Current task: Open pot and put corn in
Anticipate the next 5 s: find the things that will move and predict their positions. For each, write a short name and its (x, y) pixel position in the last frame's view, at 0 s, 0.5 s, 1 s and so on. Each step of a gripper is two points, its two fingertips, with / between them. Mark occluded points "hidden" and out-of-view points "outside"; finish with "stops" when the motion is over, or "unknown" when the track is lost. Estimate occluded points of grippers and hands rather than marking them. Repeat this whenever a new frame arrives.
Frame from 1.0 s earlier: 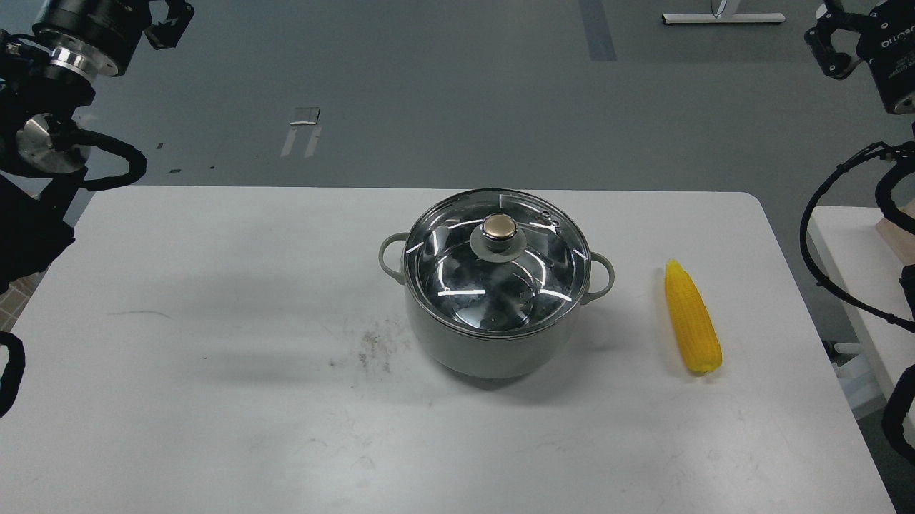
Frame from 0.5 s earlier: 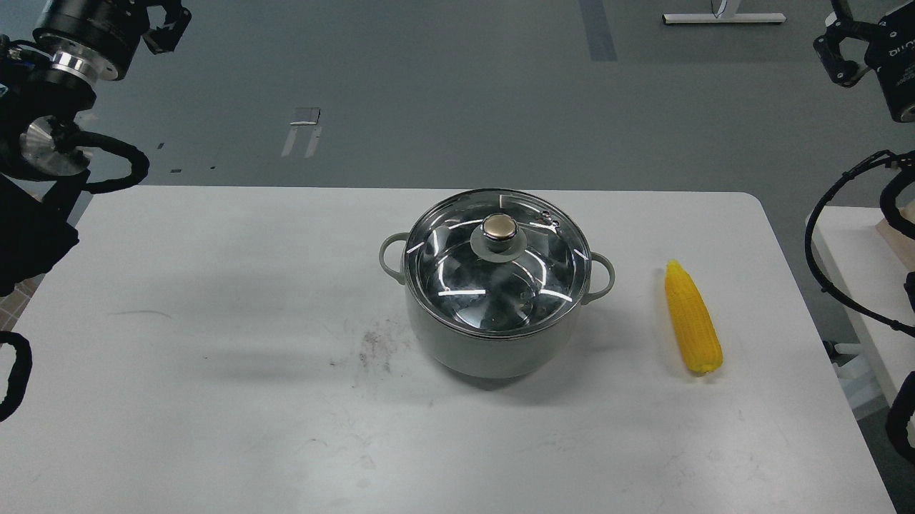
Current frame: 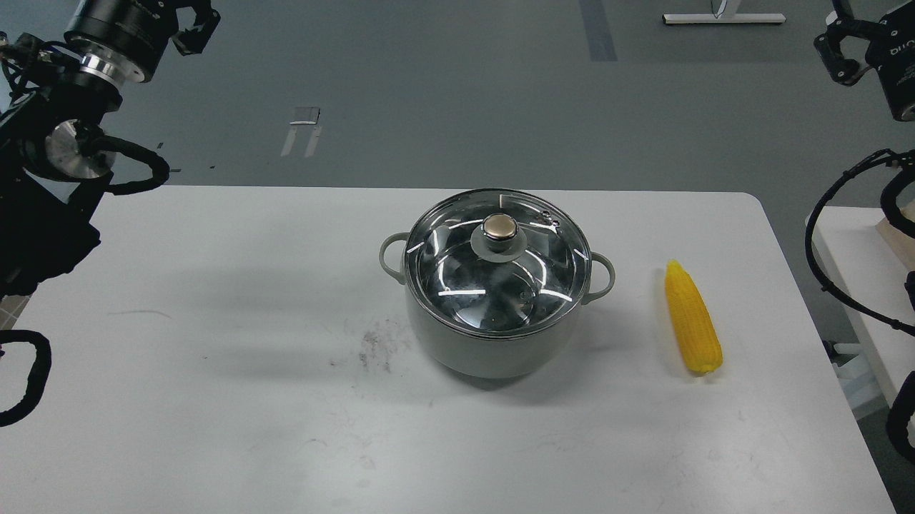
glass pot lid: (497, 261) (497, 261) (497, 261) (497, 261) (497, 262) (499, 262) (473, 211) (361, 176) (231, 260) (214, 303) (210, 315)
robot's left gripper: outside outside (502, 101)/(465, 87) (535, 217)/(513, 182) (525, 240)/(510, 217) (517, 242)/(505, 224) (533, 215)/(522, 197) (374, 134)/(360, 117) (227, 236)/(211, 224) (230, 272)/(206, 262) (225, 290)/(190, 274)
robot's right gripper: outside outside outside outside/(873, 1) outside outside outside outside/(873, 4) outside/(867, 8) outside/(864, 21) outside/(862, 25)

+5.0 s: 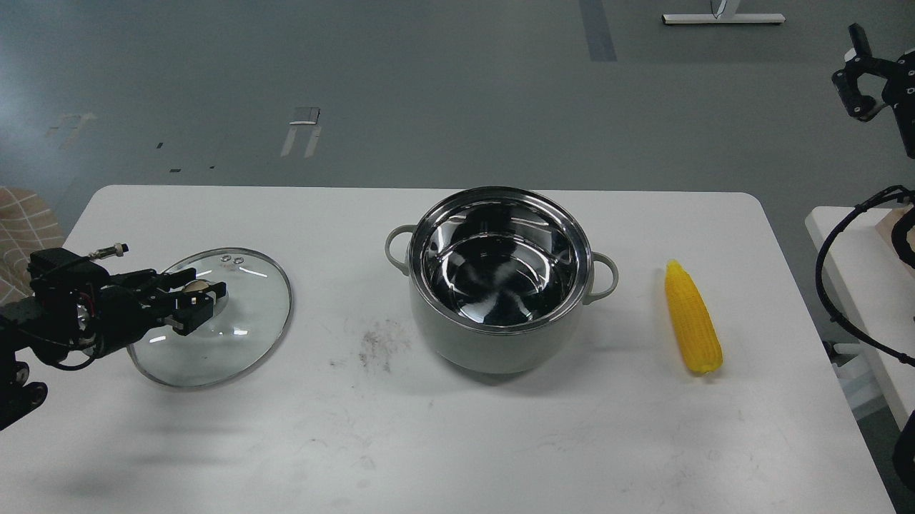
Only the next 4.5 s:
yellow corn cob: (693, 318) (693, 318) (693, 318) (693, 318) (705, 325) (706, 200) (559, 192) (518, 254) (511, 267) (503, 279)
robot's left gripper: (226, 289)/(189, 273) (180, 40)/(150, 66) outside outside outside outside outside outside outside outside
robot's right gripper: outside/(861, 26) outside/(859, 33) (817, 88)/(846, 125) (702, 249)/(749, 258) (688, 312)/(695, 313) (700, 188)/(703, 189) (514, 200)/(524, 198) (485, 245)/(531, 233) (499, 142)/(552, 138) outside

